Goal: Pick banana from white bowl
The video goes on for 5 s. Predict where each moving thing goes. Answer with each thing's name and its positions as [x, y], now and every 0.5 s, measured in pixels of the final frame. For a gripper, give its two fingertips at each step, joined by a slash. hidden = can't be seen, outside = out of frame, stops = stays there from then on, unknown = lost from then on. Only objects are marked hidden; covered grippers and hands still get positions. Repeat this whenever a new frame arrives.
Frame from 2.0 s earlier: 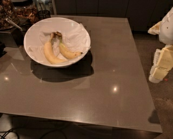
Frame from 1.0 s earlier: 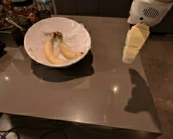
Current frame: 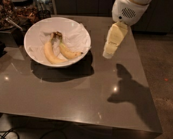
robot gripper: [107, 57]/[115, 18] [99, 55]/[108, 19] [91, 54]/[101, 19] [83, 53]/[94, 20] [75, 53]/[86, 22] [67, 54]/[80, 25] [62, 53]/[75, 29] [63, 52]/[75, 34] [63, 53]/[74, 38] [63, 54]/[73, 41] [63, 54]/[71, 45]

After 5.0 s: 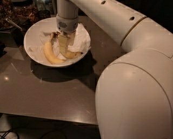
banana with green neck: [67, 50] [67, 50] [67, 50] [67, 51] [67, 50] [67, 50] [67, 48] [66, 46] [67, 46] [70, 47] [73, 49]
robot gripper: [63, 54]/[71, 45] [63, 55]/[71, 47] [65, 57]/[71, 50] [66, 59]/[72, 52] [67, 59]/[72, 52] [68, 58]/[72, 51] [67, 57]/[72, 49] [68, 56]/[72, 48] [69, 55]/[73, 47] [73, 58]/[77, 49] [76, 60]/[81, 51]

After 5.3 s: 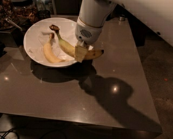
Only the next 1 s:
banana with green neck: [75, 50] [77, 52] [80, 54]
robot gripper: [79, 62]/[83, 52] [80, 64]/[85, 54] [81, 67]/[87, 56]

